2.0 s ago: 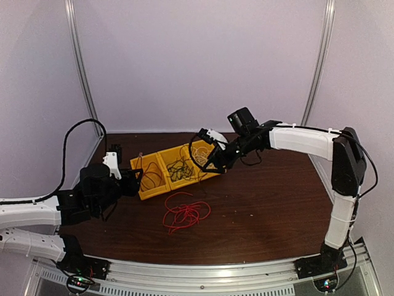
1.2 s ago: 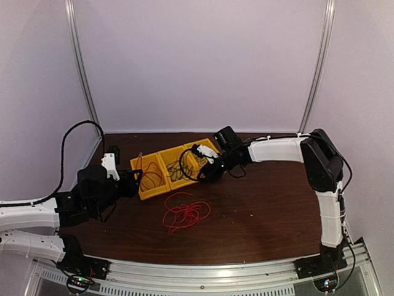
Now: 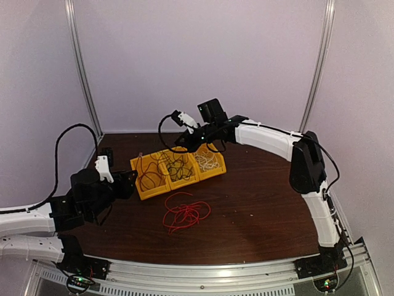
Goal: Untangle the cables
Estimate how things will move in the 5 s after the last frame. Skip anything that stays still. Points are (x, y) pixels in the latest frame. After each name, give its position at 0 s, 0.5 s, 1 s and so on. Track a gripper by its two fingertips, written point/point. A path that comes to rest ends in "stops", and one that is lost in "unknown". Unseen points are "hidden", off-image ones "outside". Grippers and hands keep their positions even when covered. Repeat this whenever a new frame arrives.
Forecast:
dark green cable: (171, 164) (172, 167) (171, 169) (170, 167) (169, 170) (169, 171) (169, 171) (169, 171) (169, 170) (180, 163) (179, 165)
robot's left gripper: (126, 172)/(136, 171) (125, 176)/(139, 175) (129, 177)/(143, 176) (127, 174)/(141, 173) (125, 174)/(139, 172) (125, 175)/(139, 173) (124, 175)/(138, 173) (122, 176)/(136, 174) stops
robot's right gripper: (176, 144)/(176, 144) (179, 159)/(179, 159) (181, 166)/(186, 162) (175, 158)/(185, 148) (167, 176)/(176, 166) (169, 168)/(174, 164) (165, 172)/(174, 162) (163, 168)/(170, 161) (167, 161)/(167, 161) (186, 137)/(186, 137) (179, 154)/(179, 154)

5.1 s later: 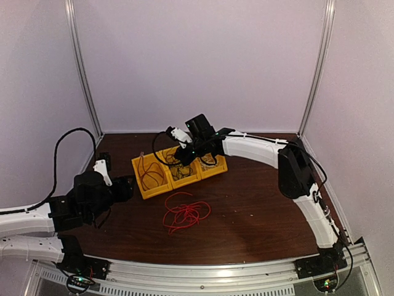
red cable: (185, 210) (185, 210) (185, 210) (185, 210) (185, 212) (185, 212) (177, 164) (213, 114) (242, 116) (226, 149) (224, 154)
red cable: (185, 216) (185, 216) (185, 216) (185, 216) (185, 216) (184, 218) (177, 202) (204, 173) (243, 172) (225, 194) (223, 200)
robot's left gripper: (121, 179)/(134, 177) (120, 178)/(134, 176) (122, 178)/(138, 177) (147, 195)/(155, 197) (145, 205)/(155, 205) (147, 203)/(157, 204) (179, 189)/(189, 193) (187, 201)/(191, 202) (190, 184)/(199, 188) (217, 140)/(231, 148) (230, 152)/(231, 153)
robot's right gripper: (177, 157)/(177, 157) (177, 169)/(177, 169) (180, 159)/(187, 153) (193, 194)/(196, 186) (177, 216)/(178, 205) (176, 200)/(176, 199) (173, 107)/(173, 106) (224, 22)/(224, 22) (233, 41)/(233, 40) (220, 80)/(220, 80) (221, 76)/(221, 76)

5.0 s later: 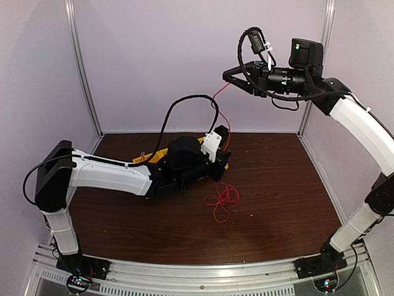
red cable: (224, 154) (198, 170) (181, 178) (171, 182) (165, 184) (164, 184) (162, 182) (160, 182) (159, 181) (157, 181) (155, 171)
red cable: (223, 200) (203, 210) (194, 209) (186, 209) (181, 208) (181, 208) (178, 206) (174, 206) (172, 207) (171, 208) (186, 203)
robot's left gripper: (229, 153)/(230, 154) (211, 150)/(212, 150) (183, 158)/(183, 158) (168, 164)/(168, 164) (161, 166)/(161, 166) (160, 166)/(160, 166) (159, 166)/(160, 166) (158, 167)/(158, 166) (156, 164)/(157, 164) (156, 165)/(156, 165) (136, 132)/(137, 132)
robot's right gripper: (224, 77)/(225, 75) (241, 166)/(245, 161) (226, 203)/(226, 198) (207, 212)/(208, 207) (194, 230)/(194, 219) (197, 235)/(194, 222) (193, 232)/(188, 219) (188, 234)/(183, 223) (189, 226)/(183, 217) (181, 224)/(180, 224) (214, 213)/(214, 213)

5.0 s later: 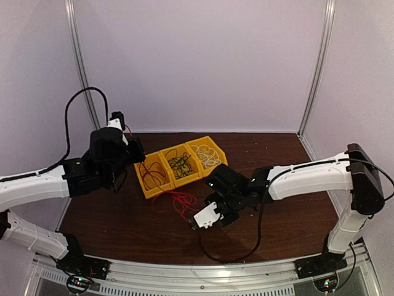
red cable: (155, 175) (145, 114) (147, 102) (154, 127) (154, 144) (149, 149) (146, 153) (146, 158) (145, 160) (151, 166) (153, 169)
red cable: (183, 204) (222, 185) (245, 181) (249, 186) stops
robot's left gripper: (139, 139)/(139, 139) (128, 49)/(128, 49) (137, 56)/(138, 56) (149, 87)/(149, 87) (149, 105)/(150, 105) (141, 119)/(141, 119) (136, 113)/(136, 113) (130, 121)/(130, 121) (130, 123)/(130, 123) (157, 137)/(157, 137) (165, 157)/(166, 157)
robot's right gripper: (209, 216)/(209, 216) (257, 203)/(257, 203) (255, 195)/(255, 191) (253, 174)/(256, 162) (248, 162)/(255, 151) (248, 165)/(255, 155) (248, 166)/(254, 156) (248, 169)/(254, 159) (247, 170)/(254, 160) (248, 173)/(254, 163) (247, 176)/(253, 166)

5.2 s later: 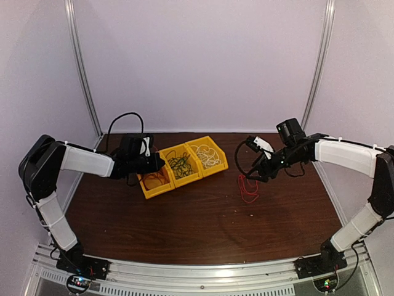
red cable: (248, 187) (248, 187) (248, 187) (248, 187) (248, 187) (246, 187) (207, 170) (166, 160) (156, 167) (153, 168) (153, 170)
robot's left gripper: (164, 163)/(164, 163) (156, 151)/(166, 149) (148, 136)/(159, 134) (148, 142)/(158, 142) (139, 140)/(148, 139) (130, 141)/(140, 139) (123, 146)/(133, 144) (111, 142)/(121, 139) (111, 149)/(121, 146) (112, 153)/(122, 150) (124, 154)/(136, 151)
robot's right gripper: (247, 177)/(253, 166) (247, 177)/(252, 167) (247, 177)/(252, 167) (247, 179)/(253, 169) (243, 188)/(253, 175) (245, 185)/(248, 182) (208, 160)/(208, 160) (163, 155)/(163, 155) (155, 158)/(155, 158) (150, 167)/(154, 162) (157, 171)/(164, 158)

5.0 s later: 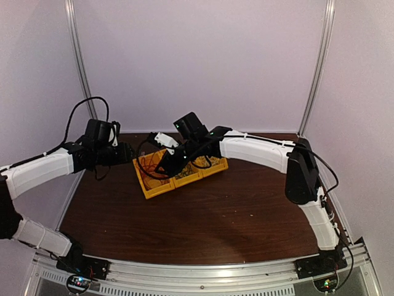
red cable: (153, 170) (153, 170) (153, 170) (154, 170) (155, 170) (155, 168) (154, 172) (153, 174) (153, 173) (152, 168) (150, 162)
red cable: (153, 170) (153, 171) (153, 171) (153, 171) (154, 170) (154, 162) (150, 167) (146, 167) (144, 164) (143, 153) (142, 144)
robot's left gripper: (123, 155)/(135, 152) (148, 128)/(157, 128) (151, 145)/(158, 146) (152, 152)/(157, 153) (158, 152)/(158, 152) (152, 135)/(152, 135) (142, 155)/(142, 155) (139, 154)/(139, 154) (135, 144)/(135, 144) (137, 123)/(138, 123) (137, 110)/(137, 110)
robot's right gripper: (156, 172)/(163, 160) (192, 178)/(197, 164) (204, 183)/(210, 171) (204, 185)/(210, 174) (204, 185)/(209, 174) (204, 185)/(209, 174) (204, 186)/(209, 175) (204, 187)/(209, 176) (204, 187)/(209, 176) (205, 189)/(210, 179) (205, 192)/(210, 182)

